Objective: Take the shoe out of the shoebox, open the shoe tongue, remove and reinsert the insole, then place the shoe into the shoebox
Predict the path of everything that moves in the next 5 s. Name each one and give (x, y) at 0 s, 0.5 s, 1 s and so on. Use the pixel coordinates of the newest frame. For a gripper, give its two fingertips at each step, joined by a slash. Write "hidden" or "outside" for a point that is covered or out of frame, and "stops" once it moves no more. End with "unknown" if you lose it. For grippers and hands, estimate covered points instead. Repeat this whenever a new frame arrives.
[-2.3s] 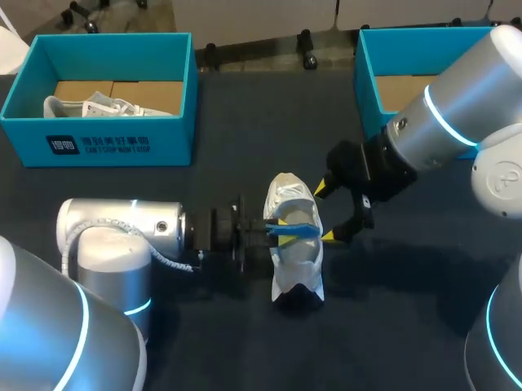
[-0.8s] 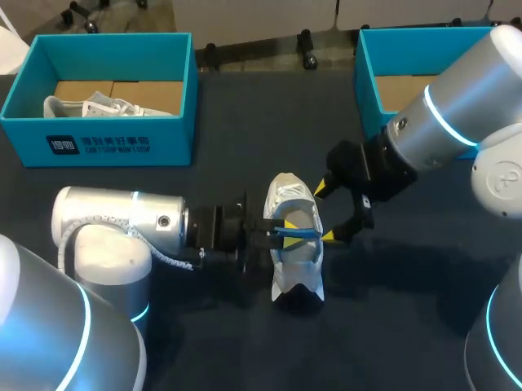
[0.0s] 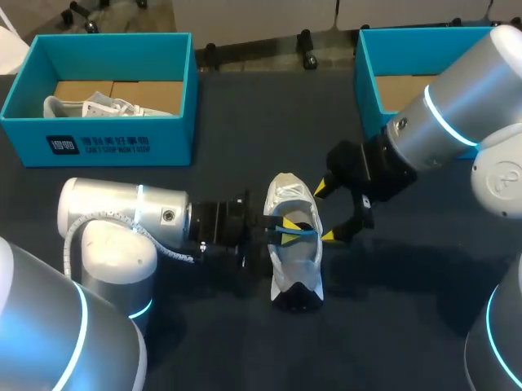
robot's left gripper: (299, 232)/(299, 235) (301, 234)/(300, 237) (303, 225)/(302, 242) (300, 243)/(300, 246) (300, 237)/(299, 240) (300, 236)/(300, 240) (303, 236)/(302, 240) (302, 234)/(302, 237) (301, 236)/(301, 244) (298, 235)/(298, 248) (295, 238)/(295, 241)

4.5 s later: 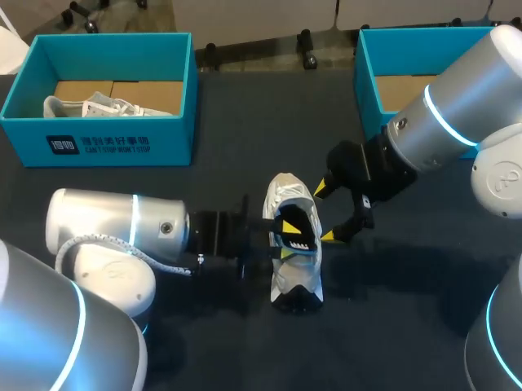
robot's left gripper: (298, 235)/(298, 248) (295, 238)/(295, 241) (299, 231)/(299, 242) (297, 243)/(297, 246) (300, 236)/(300, 239) (302, 229)/(301, 244) (297, 243)/(297, 246) (301, 239)/(300, 245) (304, 212)/(298, 251) (299, 216)/(293, 250) (292, 219)/(283, 254)

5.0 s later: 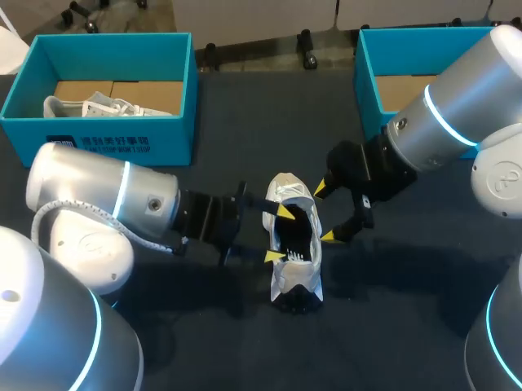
robot's left gripper: (292, 219)/(283, 254) (283, 238)/(281, 243) (275, 242)/(274, 243) (260, 224)/(260, 224) (254, 217)/(253, 218) (255, 217)/(254, 218) (250, 223)/(250, 223) (252, 212)/(251, 213) (264, 200)/(263, 200) (283, 215)/(282, 215) (295, 238)/(294, 238)
robot's right gripper: (325, 240)/(319, 200) (325, 240)/(319, 200) (325, 240)/(319, 200) (325, 240)/(319, 200) (327, 235)/(322, 195) (354, 203)/(353, 167) (390, 173)/(388, 138) (425, 153)/(420, 118) (433, 148)/(427, 112) stops

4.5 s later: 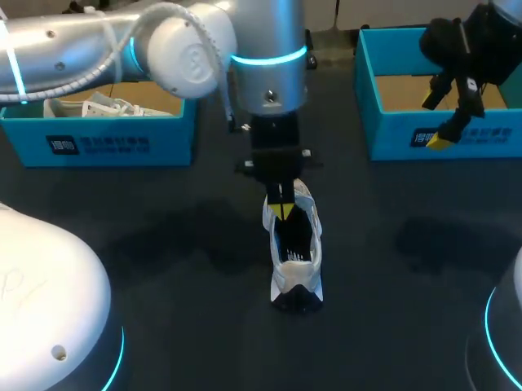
robot's left gripper: (283, 215)/(282, 215) (295, 238)/(294, 238) (293, 251)/(292, 251) (295, 262)/(295, 262) (295, 259)/(294, 259) (297, 270)/(296, 270) (297, 277)/(296, 277) (289, 256)/(288, 256) (284, 238)/(284, 238) (288, 229)/(287, 229) (304, 229)/(272, 231)

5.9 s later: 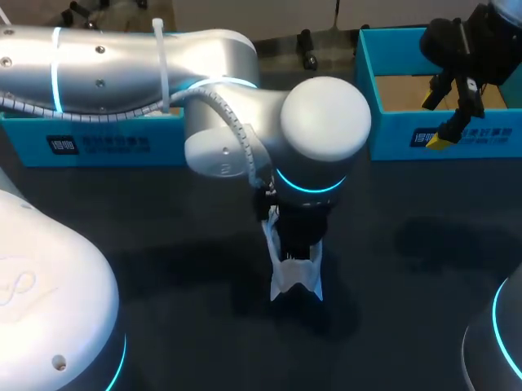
robot's left gripper: (312, 213)/(268, 218) (314, 195)/(270, 200) (301, 194)/(279, 196) (301, 209)/(279, 210) (300, 227)/(278, 227) (298, 208)/(279, 210) (300, 227)/(284, 228) (304, 226)/(280, 232) (306, 216)/(282, 236) (302, 211)/(269, 240) (289, 214)/(269, 253)

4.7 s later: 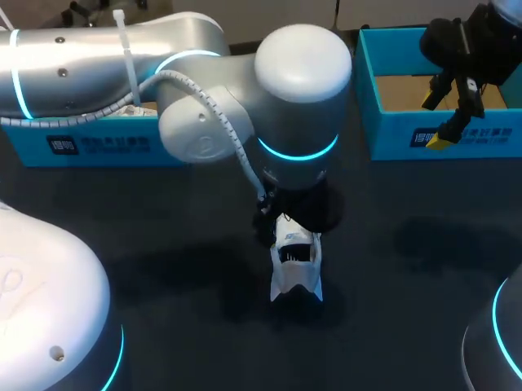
white sneaker: (294, 240) (294, 240) (294, 240) (294, 240) (291, 240) (288, 240) (284, 239) (283, 232) (274, 203) (267, 175) (264, 154)
robot's left gripper: (302, 211)/(271, 243) (285, 221)/(274, 264) (291, 237)/(296, 283) (297, 256)/(305, 301) (291, 267)/(300, 310) (293, 277)/(300, 305) (298, 294)/(300, 302) (296, 290)/(298, 297) (294, 260)/(296, 268) (276, 217)/(278, 224) (266, 196)/(267, 203)

